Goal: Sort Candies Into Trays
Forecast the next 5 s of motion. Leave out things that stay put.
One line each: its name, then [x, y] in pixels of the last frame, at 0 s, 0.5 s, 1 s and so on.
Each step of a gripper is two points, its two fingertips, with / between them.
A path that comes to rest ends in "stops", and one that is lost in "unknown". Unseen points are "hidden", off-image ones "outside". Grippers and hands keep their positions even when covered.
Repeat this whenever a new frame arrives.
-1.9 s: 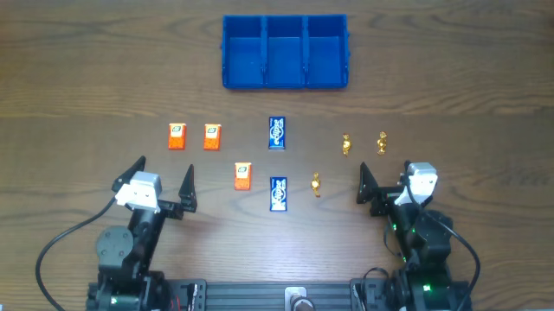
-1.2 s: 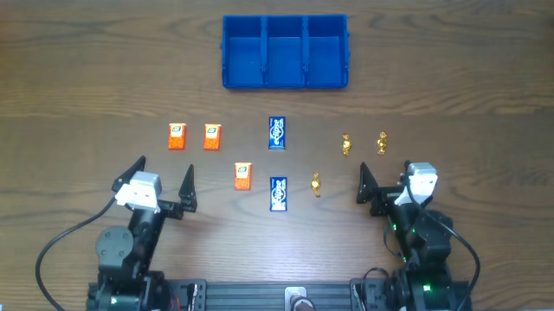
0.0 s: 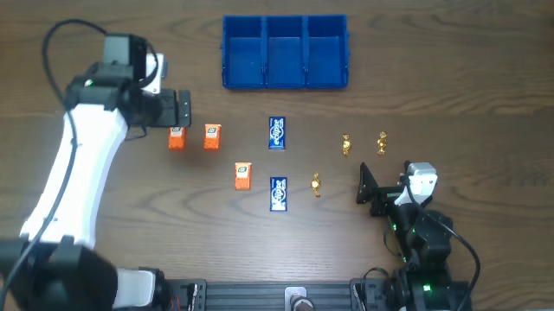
orange Tic Tac box: [177, 136] [177, 136] [177, 136] [177, 136] [177, 136] [177, 136] hidden hidden hidden [242, 29] [245, 51]
robot's left gripper: [150, 103]/[194, 104] [162, 119]/[200, 119] [164, 127]/[201, 128] [165, 127]/[201, 127] [167, 128]/[194, 128] [171, 129]/[191, 129] [175, 128]/[187, 128] [203, 32]/[218, 32] [248, 6]/[262, 6] [238, 17]/[252, 17] [229, 16]/[263, 16]

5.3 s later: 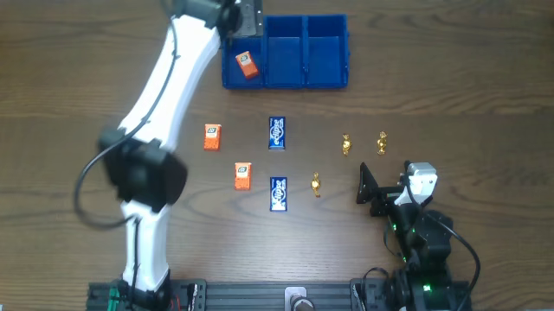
orange Tic Tac box: [212, 137] [212, 137] [212, 137] [212, 137] hidden hidden hidden hidden hidden [244, 62] [244, 62]
robot's left gripper: [222, 13]/[260, 12] [193, 90]/[231, 88] [200, 126]/[233, 125] [200, 130]/[231, 130] [209, 132]/[230, 133] [215, 129]/[227, 129] [231, 15]/[248, 15] [241, 25]/[255, 25] [238, 25]/[254, 24] [235, 25]/[265, 24] [230, 119]/[264, 121]

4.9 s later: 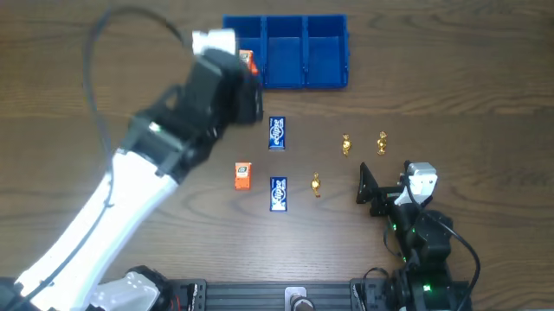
orange Tic Tac box: [242, 176] [242, 176] hidden hidden hidden hidden hidden hidden [244, 60] stops
robot's left gripper: [231, 85]/[267, 87] [232, 165]/[263, 166] [235, 171]/[265, 171] [239, 173]/[261, 172] [244, 169]/[257, 169] [235, 27]/[253, 25] [235, 31]/[249, 30] [241, 29]/[255, 28] [227, 24]/[268, 23] outside [57, 99]/[129, 103]

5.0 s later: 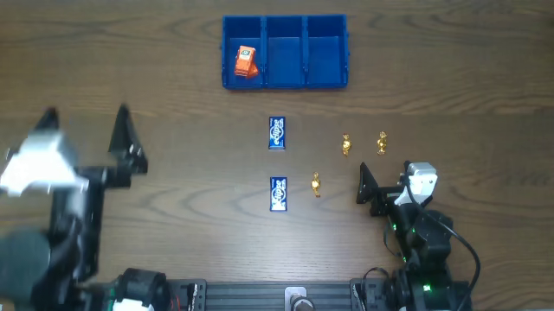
robot's left gripper: [57, 99]/[129, 103] [105, 144]/[161, 148] [137, 153]/[184, 159] stops
robot's right gripper: [364, 165]/[404, 163] [364, 165]/[404, 162] [364, 165]/[404, 162] [364, 165]/[404, 162] [371, 163]/[413, 163] [354, 164]/[392, 155] [352, 102]/[395, 102] [288, 131]/[330, 132] [262, 176]/[306, 173] [265, 190]/[305, 189] [262, 192]/[301, 189]

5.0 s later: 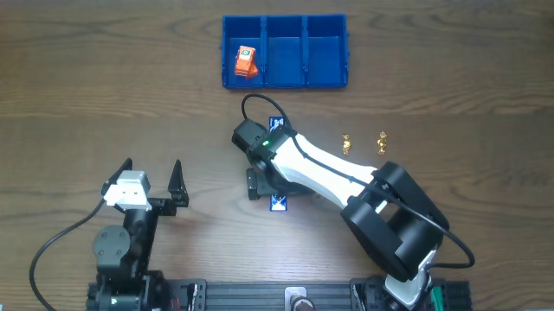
blue Eclipse mint pack: [278, 194] [278, 194] [278, 194] [286, 176] [288, 62] hidden hidden [276, 60] hidden [276, 60] [276, 60]
robot's right gripper: [262, 192]/[301, 189] [260, 191]/[298, 188] [271, 190]/[284, 189] [280, 171]/[293, 170] [279, 25]/[296, 25] [272, 27]/[287, 26] [273, 18]/[299, 16] [270, 41]/[303, 36] [258, 104]/[293, 102] [258, 131]/[291, 131] [261, 138]/[293, 139]

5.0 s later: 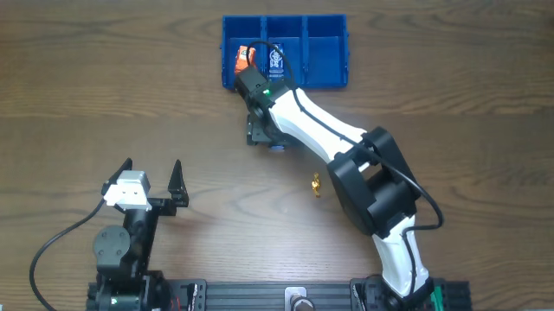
blue Eclipse mint pack: [277, 133] hidden hidden hidden hidden hidden hidden [293, 64] stops
robot's right gripper: [261, 138]/[293, 139] [269, 140]/[288, 141] [274, 139]/[285, 139] [279, 49]/[293, 51] [288, 41]/[301, 42] [285, 41]/[298, 42] [272, 46]/[312, 45] [318, 56]/[372, 58] [307, 158]/[349, 158] [299, 184]/[339, 182] [299, 187]/[335, 184]

